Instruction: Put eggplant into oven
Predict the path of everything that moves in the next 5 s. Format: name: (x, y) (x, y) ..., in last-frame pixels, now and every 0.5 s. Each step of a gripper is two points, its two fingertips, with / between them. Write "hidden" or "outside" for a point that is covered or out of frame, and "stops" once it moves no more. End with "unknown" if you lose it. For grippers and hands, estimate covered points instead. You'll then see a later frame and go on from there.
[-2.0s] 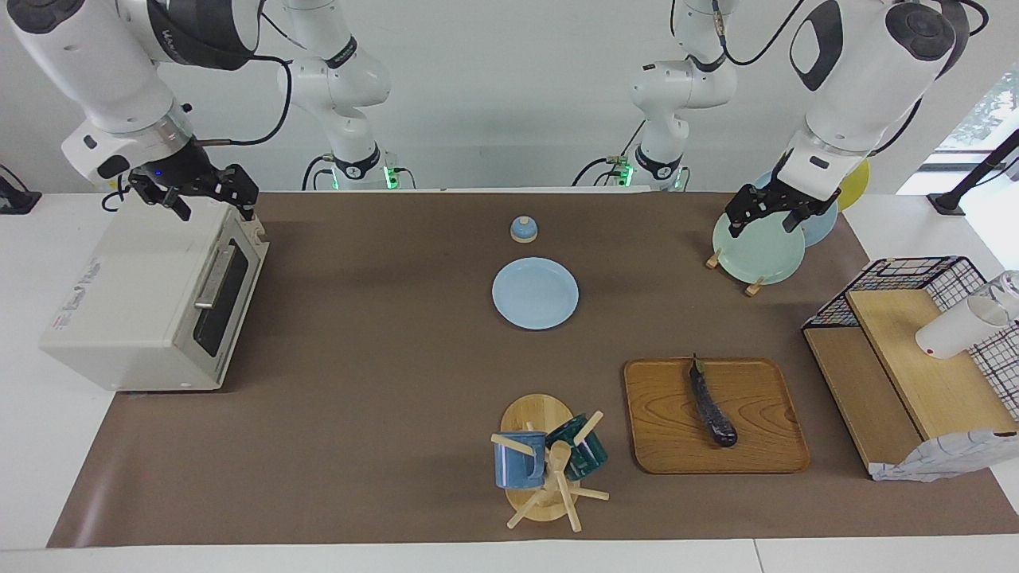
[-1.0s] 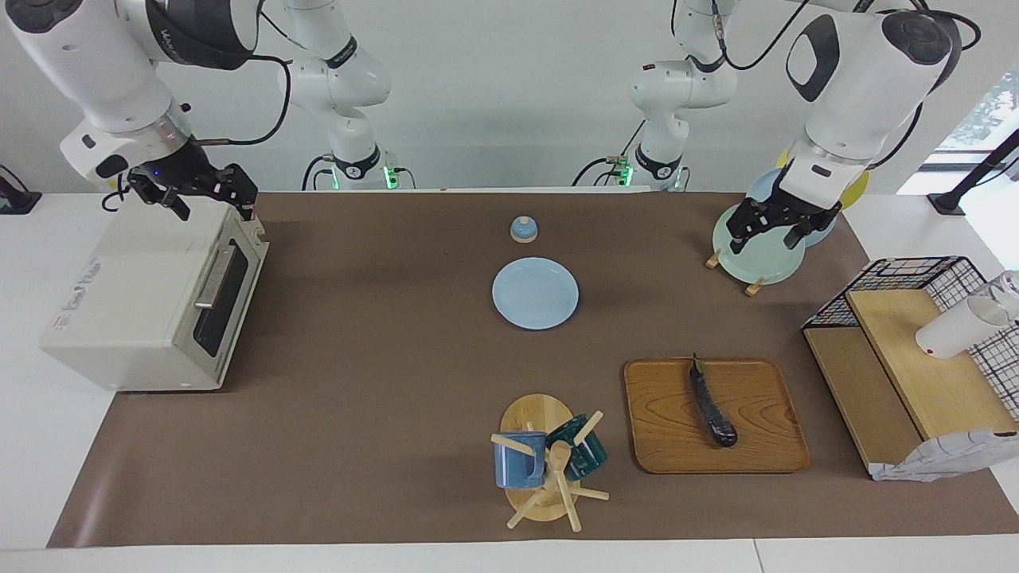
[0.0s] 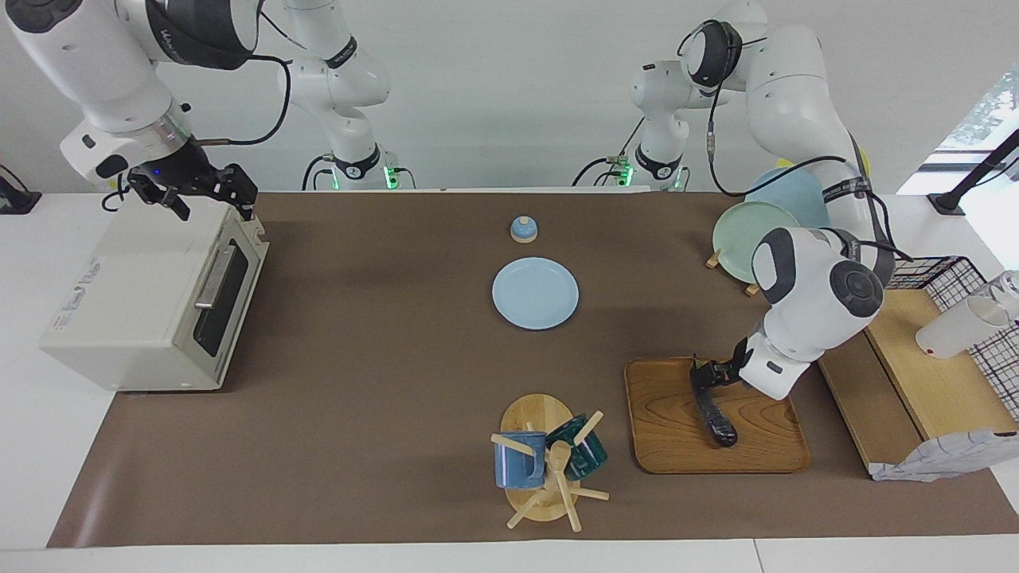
dark purple eggplant: (710, 406) (710, 406) (710, 407) (711, 393) (677, 344) (589, 293) (542, 282) (539, 289) stops
oven door with glass window: (221, 298) (221, 298) (221, 298) (221, 298) (221, 298) (221, 298) (221, 298) (221, 298) (221, 298) (235, 301) (257, 308)
robot's left gripper: (705, 390)/(747, 384) (684, 401)/(726, 397) (686, 401)/(719, 397) (700, 398)/(711, 397) (674, 327)/(687, 325) (566, 290)/(578, 288) (530, 282)/(541, 281) (524, 288)/(542, 287) (583, 292)/(628, 289) (718, 294)/(764, 291) (741, 246)/(791, 244)
robot's right gripper: (187, 215)/(246, 216) (187, 215)/(246, 216) (187, 215)/(246, 216) (187, 215)/(246, 216) (205, 222)/(238, 222) (227, 255)/(227, 255) (229, 268)/(229, 268) (219, 271)/(219, 271) (221, 272)/(221, 272) (257, 280)/(257, 280) (299, 302)/(300, 302)

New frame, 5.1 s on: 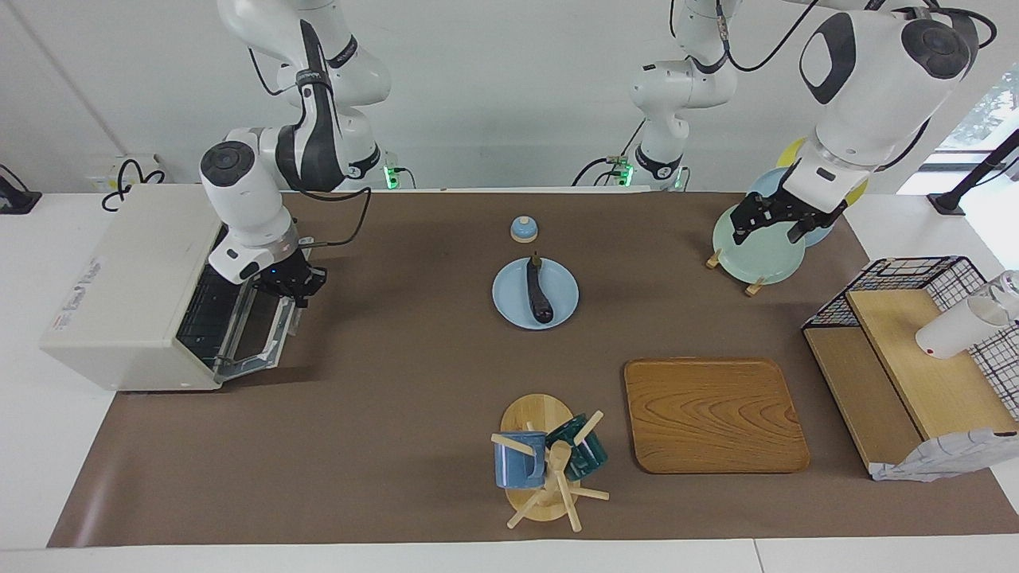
dark purple eggplant: (538, 291) (538, 291) (538, 291) (538, 291) (538, 291) (538, 291) (536, 292) (512, 294) (422, 301) (302, 303) (214, 315)
light blue plate: (535, 293) (535, 293) (535, 293) (535, 293) (535, 293) (535, 293) (534, 294) (510, 297) (420, 304) (306, 303) (222, 315)
oven door with glass window: (260, 309) (270, 316) (276, 321) stops
robot's right gripper: (302, 305)/(303, 305) (316, 318)/(316, 318) (338, 331)/(338, 331) (459, 291)/(471, 290) (583, 273)/(593, 272) (575, 286)/(589, 284) (570, 288)/(576, 287) (560, 284)/(561, 284) (492, 293)/(492, 293) (353, 300)/(354, 300) (262, 307)/(263, 307)

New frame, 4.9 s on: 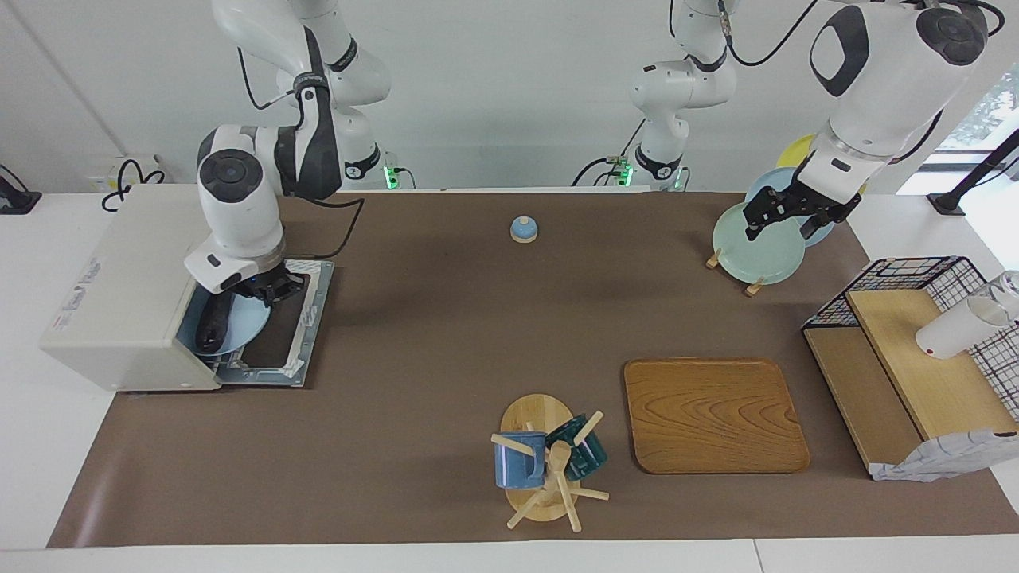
dark purple eggplant: (215, 315) (207, 315) (214, 315) (217, 315) (217, 315) (217, 315) (217, 315) (217, 315) (201, 312) (183, 310) hidden
light blue plate: (223, 315) (217, 315) (222, 315) (224, 315) (224, 315) (224, 315) (224, 315) (224, 315) (209, 312) (191, 312) (185, 310)
oven door with glass window: (277, 322) (277, 322) (277, 322) (277, 322) (277, 322) (277, 322) (277, 322) (277, 322) (263, 313) (232, 299) (221, 298)
robot's right gripper: (269, 304)/(270, 304) (262, 310)/(263, 310) (264, 304)/(279, 303) (315, 322)/(316, 322) (341, 337)/(342, 337) (321, 339)/(322, 339) (322, 339)/(323, 339) (319, 340)/(319, 340) (301, 323)/(301, 323) (237, 299)/(238, 299) (204, 279)/(204, 279)

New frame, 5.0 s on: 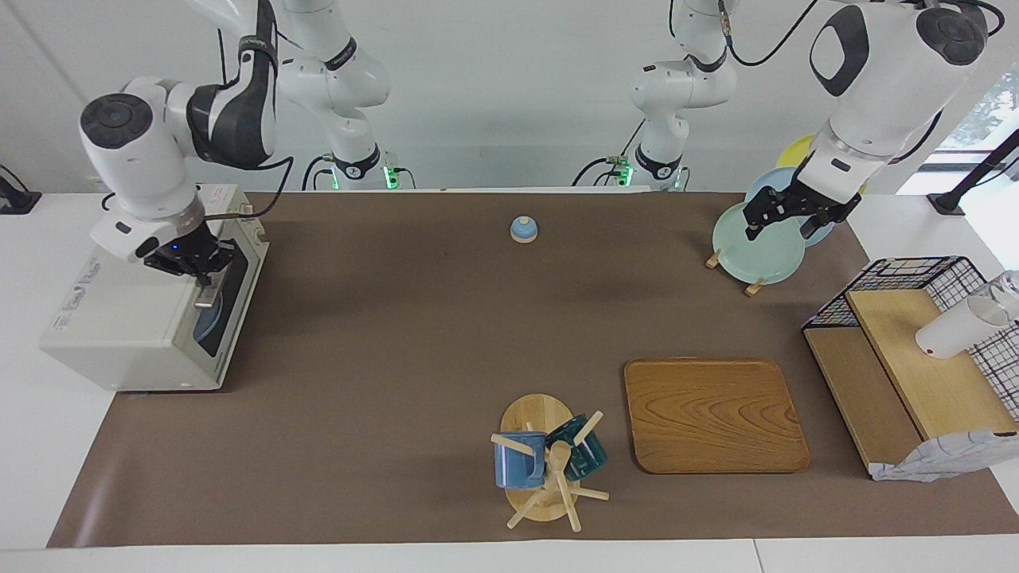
robot's right gripper: (204, 280)/(205, 280) (191, 238)/(192, 238) (192, 239)/(231, 236) (187, 231)/(246, 227) stops

